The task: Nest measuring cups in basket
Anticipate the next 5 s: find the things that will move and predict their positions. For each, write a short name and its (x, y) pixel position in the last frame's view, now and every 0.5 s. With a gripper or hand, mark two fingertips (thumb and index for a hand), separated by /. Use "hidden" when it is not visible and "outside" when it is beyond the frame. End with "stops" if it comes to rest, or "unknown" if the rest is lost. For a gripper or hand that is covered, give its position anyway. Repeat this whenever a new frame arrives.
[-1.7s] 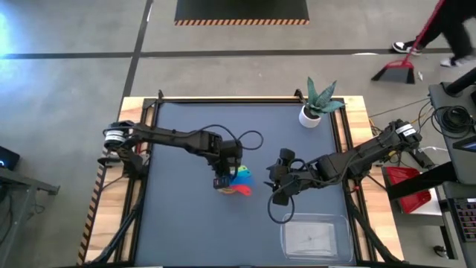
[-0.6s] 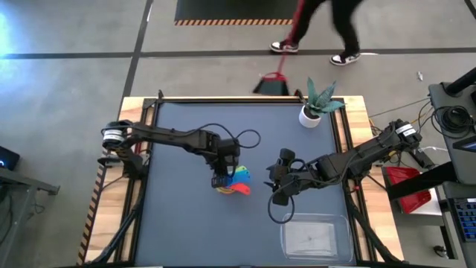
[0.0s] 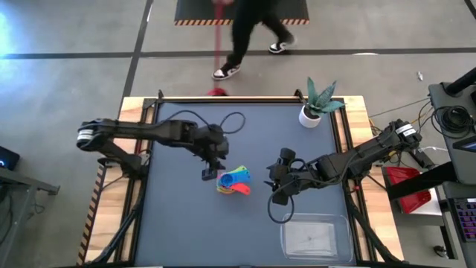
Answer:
red broom: (218, 41) (138, 54) (69, 100) (39, 179) (36, 211) (37, 206) (36, 194) (43, 165) (53, 127) (60, 100) (59, 116)
hand on the right: (216, 2)/(220, 4) (131, 18)/(134, 23) (65, 85)/(68, 92) (31, 174)/(34, 182) (30, 209)/(32, 218) (35, 205)/(36, 214) (12, 171)/(13, 179) (8, 134)/(7, 140) (20, 99)/(16, 104) (44, 89)/(39, 95) (49, 110)/(43, 116)
robot's left gripper: (225, 160)/(225, 169) (220, 156)/(219, 165) (221, 154)/(219, 163) (221, 146)/(222, 153) (232, 153)/(232, 153) (237, 158)/(237, 158) (233, 165)/(233, 165) (234, 172)/(234, 172) (237, 165)/(237, 165) (234, 149)/(234, 149) (219, 146)/(219, 146)
robot's right gripper: (263, 181)/(266, 169) (258, 175)/(261, 164) (246, 174)/(249, 163) (239, 183)/(240, 173) (234, 194)/(234, 194) (241, 199)/(241, 199) (241, 187)/(241, 187) (240, 180)/(240, 180) (241, 186)/(241, 186) (244, 193)/(244, 193) (244, 190)/(244, 190)

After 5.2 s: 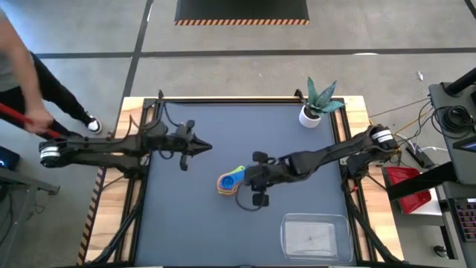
nested colorful measuring cups: (231, 181) (231, 181) (231, 181) (232, 182) (231, 184) (229, 185) (225, 186) stops
red broom: (56, 134) (56, 125) (61, 93) (69, 66) (72, 61) (72, 65) (104, 68) (100, 72) (122, 62) (156, 50) (168, 45)
hand on the left: outside outside outside (7, 10)/(4, 12) (11, 8)/(7, 10) (14, 17)/(10, 20) (43, 32)/(39, 36) (80, 35)/(83, 39) (96, 15)/(100, 15) (100, 1)/(105, 0) outside
hand on the right: (46, 127)/(40, 132) (52, 121)/(46, 127) (75, 100)/(70, 107) (94, 80)/(90, 87) (98, 79)/(92, 85) (100, 84)/(94, 91) (113, 72)/(107, 78) (105, 72)/(101, 79) (128, 64)/(124, 70) (158, 46)/(154, 53) (166, 34)/(163, 40)
robot's right gripper: (243, 184)/(243, 180) (238, 171)/(239, 156) (239, 177)/(238, 161) (240, 181)/(237, 165) (237, 181)/(233, 168) (236, 182)/(233, 169) (240, 192)/(237, 178) (232, 190)/(229, 174) (232, 192)/(230, 178) (231, 189)/(231, 182) (232, 189)/(232, 183)

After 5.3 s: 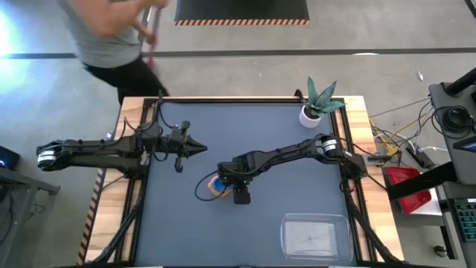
nested colorful measuring cups: (222, 184) (222, 184) (222, 185) (222, 185) (222, 184) (225, 184) (233, 186) (239, 187) (242, 188) (245, 194) (254, 199)
red broom: (152, 45) (196, 44) (249, 43) (303, 36) (335, 32) (393, 38) (407, 32) (366, 28) (294, 30) (248, 48) (229, 52)
hand on the right: (155, 39)/(151, 45) (204, 30)/(200, 36) (261, 21)/(257, 26) (314, 14)/(310, 20) outside (411, 14)/(406, 21) outside outside outside (255, 7)/(258, 13) (230, 36)/(229, 44)
robot's left gripper: (207, 148)/(207, 148) (207, 149)/(207, 149) (207, 148)/(207, 148) (207, 148)/(207, 148) (207, 149)/(207, 149) (207, 149)/(207, 149) (207, 149)/(207, 149) (197, 148)/(197, 148) (181, 149)/(181, 149) (176, 148)/(176, 148) (183, 152)/(183, 152)
robot's right gripper: (234, 190)/(233, 183) (233, 190)/(233, 179) (233, 187)/(233, 178) (235, 187)/(235, 182) (237, 187)/(237, 182) (234, 186)/(234, 180) (243, 191)/(242, 185) (253, 186)/(252, 180) (253, 189)/(252, 183) (256, 195)/(255, 189) (265, 201)/(263, 195)

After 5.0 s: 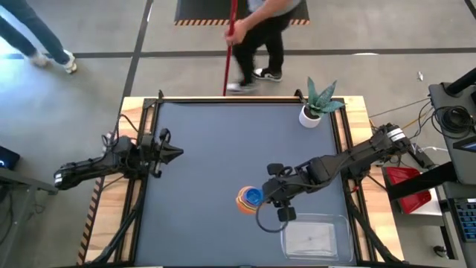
nested colorful measuring cups: (254, 199) (272, 203) (294, 221) (307, 230) (307, 227) stops
red broom: (229, 52) (195, 52) (198, 45) (195, 45) (187, 52) (184, 52) (217, 47) (260, 39) (317, 20) (363, 6) (408, 13)
black floor mat with striped edges: (138, 205) (138, 205) (138, 205) (138, 205) (137, 204) (130, 197) (92, 137) (93, 78) (154, 48) (205, 57) (236, 66)
hand on the left: outside (168, 3)/(165, 6) (133, 69)/(130, 74) (113, 117)/(109, 123) (114, 129)/(108, 135) (100, 124)/(97, 132) outside outside outside outside (293, 15)/(298, 19)
hand on the right: (230, 36)/(229, 44) (197, 63)/(202, 71) (198, 47)/(200, 55) (195, 45)/(196, 52) (190, 58)/(190, 66) (190, 60)/(190, 69) (220, 24)/(223, 28) (239, 2)/(242, 4) outside outside outside
robot's right gripper: (265, 201)/(263, 195) (282, 207)/(280, 200) (311, 226)/(308, 220) (322, 239)/(320, 232) (322, 233)/(320, 227) (321, 230)/(319, 224) (320, 230)/(318, 223) (323, 234)/(320, 224) (326, 238)/(321, 225) (331, 239)/(326, 227) (320, 230)/(314, 217)

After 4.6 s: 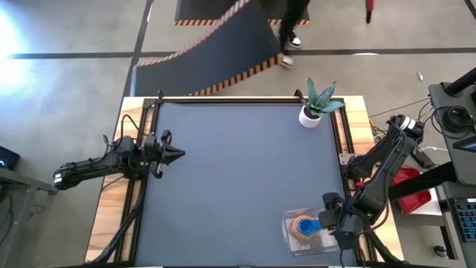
red broom: (370, 6) (418, 15) (467, 51) (467, 19) (450, 31) (433, 44) (426, 54) (396, 47) (334, 38) (259, 36) (187, 43)
black floor mat with striped edges: (212, 60) (242, 67) (274, 65) (271, 74) (265, 77) (258, 80) (250, 85) stops
hand on the left: outside (293, 15)/(298, 19) (326, 10)/(331, 14) (332, 36)/(335, 41) (327, 43)/(330, 48) (321, 50)/(324, 54) (328, 48)/(332, 52) outside outside outside outside
hand on the right: outside outside outside (466, 26)/(471, 32) (444, 24)/(449, 29) (422, 21)/(427, 27) (411, 15)/(415, 20) outside outside outside outside
robot's right gripper: (332, 239)/(326, 227) (318, 224)/(312, 211) (324, 185)/(322, 180) (328, 174)/(328, 174) (330, 161)/(330, 161) (325, 168)/(325, 168) (317, 185)/(317, 185) (315, 190)/(315, 190) stops

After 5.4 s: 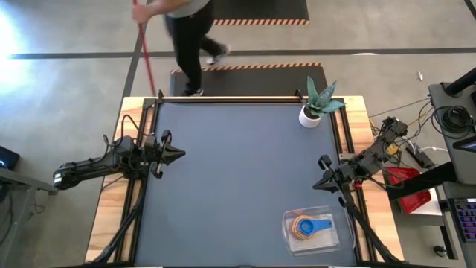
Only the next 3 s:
red broom: (145, 52) (93, 63) (52, 197) (60, 175) (67, 152) (73, 132) (75, 124)
hand on the right: (137, 15)/(139, 22) (88, 54)/(91, 61) (40, 166)/(45, 173) (48, 140)/(50, 147) (55, 114)/(54, 121) (61, 93)/(58, 100) (61, 90)/(58, 96)

